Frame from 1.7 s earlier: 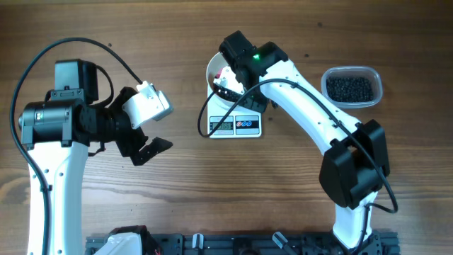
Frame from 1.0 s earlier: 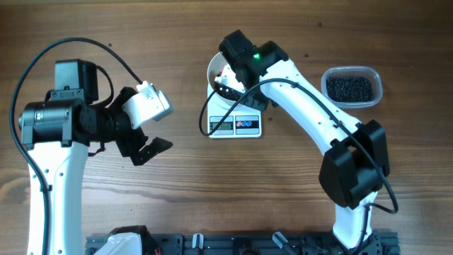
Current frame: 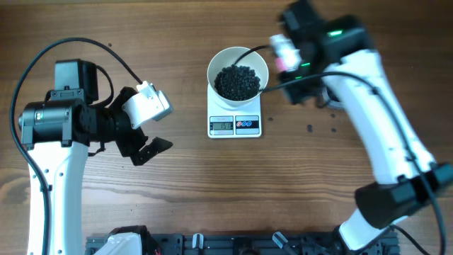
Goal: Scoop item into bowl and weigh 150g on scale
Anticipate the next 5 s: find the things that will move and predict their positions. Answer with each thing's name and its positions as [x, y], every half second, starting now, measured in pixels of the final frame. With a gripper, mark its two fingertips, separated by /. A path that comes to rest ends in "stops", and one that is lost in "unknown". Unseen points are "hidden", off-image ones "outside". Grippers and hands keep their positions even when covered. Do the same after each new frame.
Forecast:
pink measuring scoop: [289, 66] [303, 62] [317, 59] [331, 55] [348, 56] [355, 62] [352, 79] [357, 87] [367, 112] [333, 134] [332, 140]
robot's right gripper: [302, 93]/[303, 93] [314, 85]/[314, 85] [305, 83]/[305, 84] [315, 79]/[316, 79] [331, 77]/[331, 77] [338, 81]/[338, 81] [341, 92]/[342, 92] [348, 108]/[348, 108] [332, 141]/[333, 142] [316, 151]/[316, 151] [311, 153]/[314, 157]

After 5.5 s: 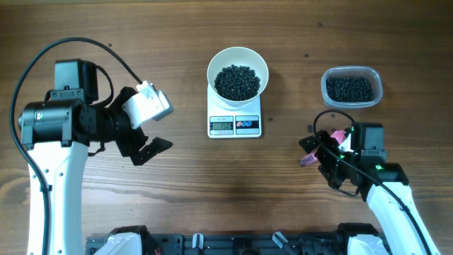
robot's right gripper: [302, 143]/[320, 167] [311, 150]/[331, 179] [337, 117]/[354, 140] [340, 123]/[351, 138] [337, 114]/[355, 145] [359, 137]/[391, 146] [342, 153]/[378, 153] [331, 147]/[371, 142] [319, 140]/[356, 132] [314, 141]/[350, 133] [312, 142]/[348, 134]

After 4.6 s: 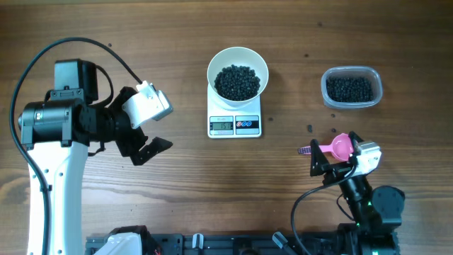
robot's left gripper: [153, 109]/[170, 145] [153, 109]/[170, 145] [153, 109]/[170, 145] [153, 109]/[170, 145] [153, 109]/[170, 145] [153, 112]/[171, 147] [142, 107]/[174, 137] [144, 126]/[180, 146] [134, 135]/[170, 142] [132, 135]/[167, 137] [130, 135]/[165, 137]

